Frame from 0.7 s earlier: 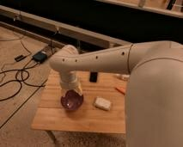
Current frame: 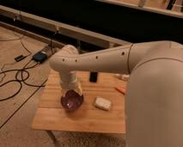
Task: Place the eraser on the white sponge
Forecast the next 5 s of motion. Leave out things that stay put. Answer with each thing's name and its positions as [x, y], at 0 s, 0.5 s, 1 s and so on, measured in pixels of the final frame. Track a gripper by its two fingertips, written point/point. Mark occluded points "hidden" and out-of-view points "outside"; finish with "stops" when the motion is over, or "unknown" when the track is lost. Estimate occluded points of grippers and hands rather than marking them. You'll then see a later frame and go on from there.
robot's right gripper: [64, 97]/[82, 95] [64, 97]/[82, 95] [64, 97]/[82, 95] [64, 97]/[82, 95] [66, 97]/[83, 95] [74, 93]/[90, 91] [81, 88]/[95, 87] [84, 85]/[97, 84] [86, 82]/[98, 81] [86, 80]/[99, 79] [87, 78]/[100, 78]

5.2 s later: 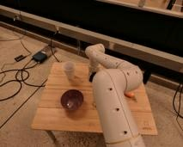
black eraser: [94, 76] [93, 76] [92, 76] [92, 79] [93, 86] [95, 92] [97, 99] [99, 105] [100, 105] [102, 104] [102, 104]
robot's right gripper: [87, 79]/[99, 78] [90, 79]/[95, 79] [91, 79]/[92, 79] [91, 80]/[92, 80] [94, 89]/[95, 89] [97, 100]/[98, 100] [98, 106]/[99, 106] [100, 106]/[101, 106] [99, 106]/[104, 106] [95, 105]/[110, 106] [94, 103]/[112, 106]

